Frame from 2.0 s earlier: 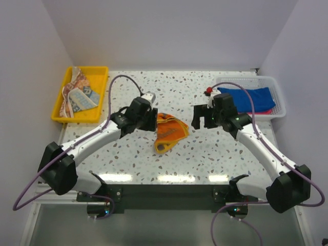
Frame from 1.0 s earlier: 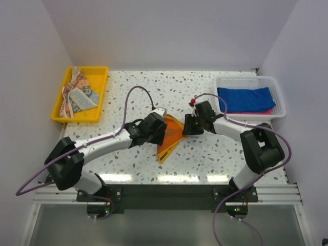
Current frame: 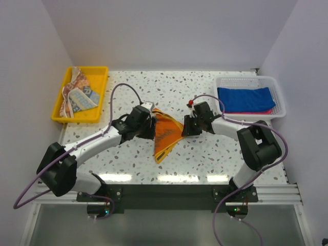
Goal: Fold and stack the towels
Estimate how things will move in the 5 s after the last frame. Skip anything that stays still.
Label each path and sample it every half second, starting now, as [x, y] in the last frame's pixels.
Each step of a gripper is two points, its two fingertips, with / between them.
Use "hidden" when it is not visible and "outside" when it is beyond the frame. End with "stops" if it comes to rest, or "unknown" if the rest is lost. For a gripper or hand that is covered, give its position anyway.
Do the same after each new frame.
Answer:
orange, yellow and grey towel: [166, 134] [167, 134] [166, 134] [163, 131] [162, 129] [166, 120] [164, 123] [160, 128] [159, 129] [157, 131] [156, 140]
robot's left gripper: [145, 133]/[155, 135] [160, 137]/[169, 140] [158, 141]/[166, 144] [145, 141]/[145, 141] [121, 140]/[121, 140] [125, 143]/[125, 143] [133, 159]/[133, 159] [115, 132]/[127, 126] [139, 130]/[149, 129] [141, 141]/[144, 140] [133, 165]/[142, 162]
robot's right gripper: [182, 135]/[186, 134] [186, 132]/[188, 132] [184, 134]/[184, 133] [186, 122]/[186, 122] [198, 100]/[198, 100] [211, 70]/[211, 70] [177, 88]/[179, 87] [179, 102]/[185, 101] [173, 125]/[174, 125] [175, 129]/[176, 129] [183, 136]/[186, 135]

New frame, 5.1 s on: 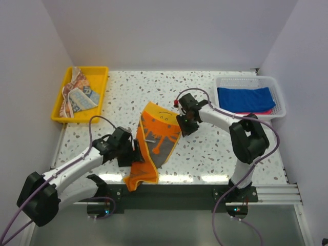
orange, yellow and grey towel: [156, 141] [156, 141] [156, 141] [156, 141] [157, 141] [157, 141] [157, 140] [160, 127] [169, 87] [135, 97] [122, 113]
robot's left gripper: [132, 164]/[144, 161] [129, 110]/[144, 109] [135, 98]/[148, 102] [137, 99]/[148, 103] [140, 99]/[150, 103] [146, 101]/[153, 103] [152, 104]/[152, 104] [144, 90]/[144, 90] [138, 54]/[138, 54] [118, 61]/[118, 61] [143, 78]/[143, 78]
robot's right gripper: [183, 136]/[187, 134] [185, 116]/[193, 113] [185, 120]/[191, 118] [185, 118]/[188, 117] [186, 118]/[186, 118] [186, 118]/[186, 118] [186, 118]/[186, 118] [184, 94]/[184, 94] [203, 56]/[203, 56] [225, 67]/[225, 67] [184, 99]/[192, 95]

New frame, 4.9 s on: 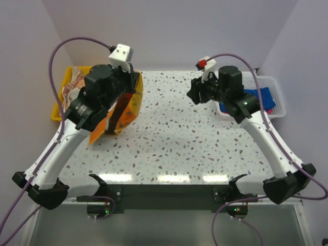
orange, yellow and grey towel: [119, 110] [143, 131] [146, 133] [146, 133] [146, 133] [146, 133] [147, 133] [147, 133] [145, 128] [155, 98] [160, 100]
robot's left gripper: [139, 73]/[139, 73] [149, 118]/[149, 118] [140, 145]/[140, 145] [141, 143]/[141, 143] [140, 142]/[140, 142] [140, 140]/[140, 140] [140, 140]/[140, 140] [140, 140]/[140, 140] [136, 135]/[136, 135] [131, 74]/[131, 74] [119, 63]/[119, 63]
robot's right gripper: [188, 93]/[195, 88] [180, 114]/[187, 110] [173, 124]/[179, 120] [168, 133]/[172, 129] [170, 133]/[170, 132] [168, 130]/[170, 128] [170, 130]/[174, 127] [170, 133]/[171, 133] [172, 125]/[172, 125] [183, 67]/[183, 67] [200, 65]/[201, 65]

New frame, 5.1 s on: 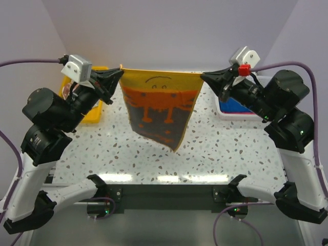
orange, yellow and grey towel: [161, 104] [163, 115] [169, 107] [170, 108] [170, 113] [170, 115] [169, 118] [169, 121] stops
robot's left gripper: [121, 68]/[121, 68] [137, 65]/[137, 65] [150, 66]/[150, 66] [149, 74]/[149, 74] [149, 85]/[149, 85] [148, 95]/[148, 95] [148, 114]/[148, 114] [148, 112]/[148, 112] [147, 122]/[147, 122] [148, 128]/[148, 128] [147, 126]/[147, 126]
robot's right gripper: [204, 72]/[204, 72] [194, 65]/[194, 65] [194, 66]/[194, 66] [193, 77]/[193, 77] [192, 85]/[192, 85] [194, 95]/[194, 95] [192, 112]/[192, 112] [192, 112]/[192, 112] [191, 124]/[191, 124] [190, 129]/[190, 129] [191, 124]/[191, 124]

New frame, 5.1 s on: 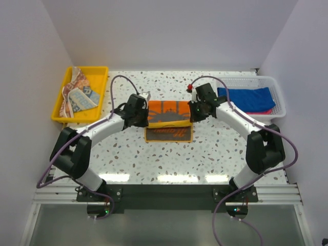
orange, yellow and grey towel: [169, 121] [169, 122] [169, 123] [168, 127] [167, 130] [166, 130] [168, 134] stops
robot's left gripper: [147, 124]/[147, 124] [148, 128]/[148, 128] [149, 134]/[149, 134] [149, 138]/[149, 138] [142, 143]/[151, 144] [147, 147]/[151, 147] [142, 151]/[149, 151] [142, 118]/[148, 118] [141, 119]/[148, 120] [136, 104]/[146, 110] [141, 109]/[149, 117]
robot's right gripper: [192, 121]/[192, 121] [192, 126]/[192, 126] [191, 134]/[192, 134] [190, 131]/[194, 130] [186, 133]/[190, 132] [188, 143]/[190, 143] [190, 147]/[193, 146] [180, 110]/[182, 110] [183, 115]/[186, 114] [185, 103]/[190, 98] [184, 115]/[188, 110]

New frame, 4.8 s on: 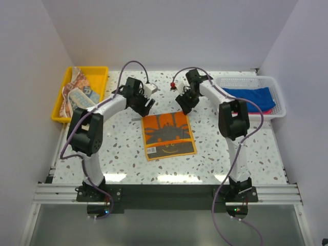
robot's left gripper: [140, 107]/[148, 114] [142, 112]/[149, 119] [142, 113]/[147, 118] [143, 115]/[146, 118] [143, 117]/[146, 120] [144, 118]/[144, 118] [141, 112]/[141, 112] [145, 121]/[145, 121] [146, 132]/[146, 132] [148, 142]/[148, 142] [149, 146]/[149, 146]
robot's right gripper: [185, 114]/[189, 109] [183, 115]/[186, 111] [184, 114]/[184, 114] [184, 114]/[184, 114] [185, 115]/[185, 114] [184, 113]/[184, 113] [184, 104]/[184, 104] [189, 110]/[189, 110] [193, 125]/[193, 125] [193, 132]/[193, 132] [193, 135]/[194, 134]

